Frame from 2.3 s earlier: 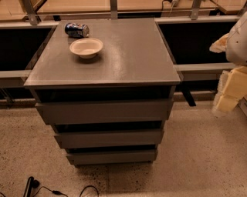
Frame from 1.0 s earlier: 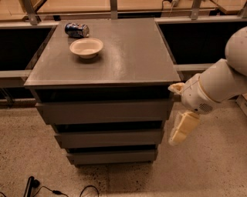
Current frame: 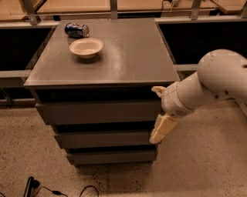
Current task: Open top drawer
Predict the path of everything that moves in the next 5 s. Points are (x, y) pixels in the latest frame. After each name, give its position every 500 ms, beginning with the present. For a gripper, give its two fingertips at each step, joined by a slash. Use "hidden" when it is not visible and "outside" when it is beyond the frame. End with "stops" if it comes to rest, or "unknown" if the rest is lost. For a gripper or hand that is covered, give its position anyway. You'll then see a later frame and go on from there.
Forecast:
gray top drawer: (105, 107) (105, 107) (105, 107) (105, 107) (105, 107) (105, 107) (105, 107) (105, 108) (105, 109) (104, 112) (104, 117)
robot gripper with yellow fingers: (152, 89)/(152, 142) (153, 86)/(151, 138) (150, 87)/(152, 140) (143, 94)/(154, 143) (139, 97)/(156, 142) (138, 93)/(154, 136) (138, 91)/(151, 131) (138, 95)/(147, 129) (138, 99)/(144, 126) (138, 106)/(144, 130) (139, 116)/(144, 137)

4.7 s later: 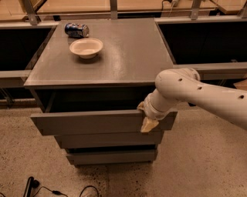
gray top drawer: (104, 113) (104, 119) (104, 122) (104, 124) (104, 124) (104, 124) (104, 124) (104, 124) (103, 125) (103, 130) (103, 134)
robot gripper with yellow fingers: (138, 108)/(144, 132) (139, 120)/(144, 140) (140, 123)/(145, 144) (140, 119)/(145, 137) (139, 108)/(142, 114) (138, 107)/(140, 111) (139, 113)/(141, 117) (138, 123)/(140, 127) (137, 130)/(140, 134) (136, 139)/(139, 143) (135, 146)/(137, 150)

